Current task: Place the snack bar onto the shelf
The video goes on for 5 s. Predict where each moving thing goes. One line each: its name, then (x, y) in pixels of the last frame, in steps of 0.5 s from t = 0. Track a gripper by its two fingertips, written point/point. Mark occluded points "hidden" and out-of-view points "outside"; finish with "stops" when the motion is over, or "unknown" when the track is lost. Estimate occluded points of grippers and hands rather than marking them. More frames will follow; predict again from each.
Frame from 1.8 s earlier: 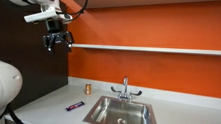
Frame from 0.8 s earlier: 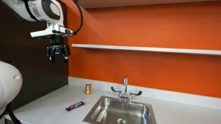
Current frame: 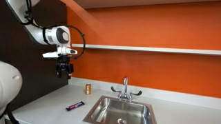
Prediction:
gripper: (70, 79)/(61, 78) (74, 88)/(65, 87) (75, 96)/(67, 94) (78, 101)/(70, 99) (80, 104)/(72, 101) (81, 106)/(73, 103) (81, 107)/(74, 104) (81, 108)/(75, 104) (81, 108)/(76, 104) (79, 107)/(77, 105) (79, 107)/(77, 105)

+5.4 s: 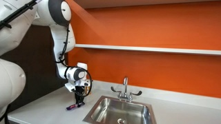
purple snack bar: (76, 106) (74, 101) (72, 95) (68, 87) (65, 77) (67, 66) (71, 56) (75, 44) (79, 38) (84, 37) (87, 39)
gripper: (79, 107)/(77, 105) (78, 103)/(76, 102) (77, 95)/(74, 94) (73, 87)/(69, 87) (70, 77)/(66, 77) (74, 65)/(70, 66) (77, 56)/(72, 57) (79, 42)/(75, 43) (84, 36)/(80, 37) (88, 36)/(84, 37) (91, 38)/(87, 39)

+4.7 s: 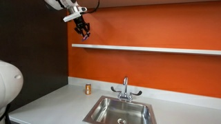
purple snack bar: (86, 38) (88, 39) (89, 41) (90, 42) stops
gripper: (89, 37)/(85, 38) (91, 38)/(88, 39) (92, 40)/(89, 41) (93, 42)/(89, 43) (94, 42)/(89, 43) (95, 39)/(87, 42) (94, 37)/(86, 40) (89, 35)/(81, 38) (80, 36)/(71, 40) (74, 45)/(64, 49) (78, 59)/(68, 62)

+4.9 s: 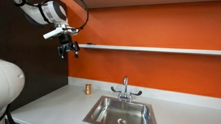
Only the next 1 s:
gripper: (77, 58)/(67, 61) (82, 67)/(72, 69) (82, 69)/(72, 71)

